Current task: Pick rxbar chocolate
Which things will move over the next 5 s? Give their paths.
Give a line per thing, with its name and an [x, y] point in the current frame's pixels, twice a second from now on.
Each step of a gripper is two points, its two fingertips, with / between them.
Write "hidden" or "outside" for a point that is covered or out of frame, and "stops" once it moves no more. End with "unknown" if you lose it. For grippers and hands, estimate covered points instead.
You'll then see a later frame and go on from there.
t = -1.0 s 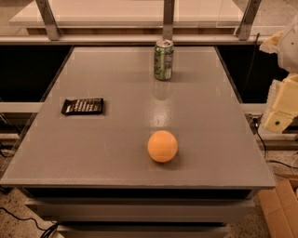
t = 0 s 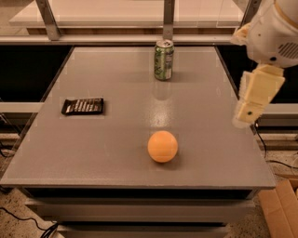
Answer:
robot gripper: [240, 125]/[232, 41] [208, 118]/[189, 39] [183, 112]/[160, 37] [163, 107]/[138, 36] [142, 103]/[116, 35] [130, 101]/[104, 38] [117, 102]/[95, 45] [108, 107]/[89, 52] [101, 113]/[82, 59] [98, 118]/[81, 66] [96, 121]/[80, 71]

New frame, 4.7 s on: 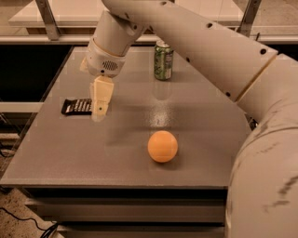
black rxbar chocolate bar: [83, 106] [83, 106] [83, 106] [83, 106] [83, 106] [83, 106] [83, 106] [83, 106] [86, 109] [89, 112] [91, 109]
robot gripper: [97, 119]/[81, 69] [95, 122]/[79, 72] [92, 124]/[78, 75] [90, 126]/[76, 78] [88, 126]/[73, 80] [91, 127]/[75, 81] [93, 128]/[76, 82] [90, 128]/[77, 93] [87, 124]/[77, 102] [84, 120]/[78, 106] [86, 117]/[79, 103]

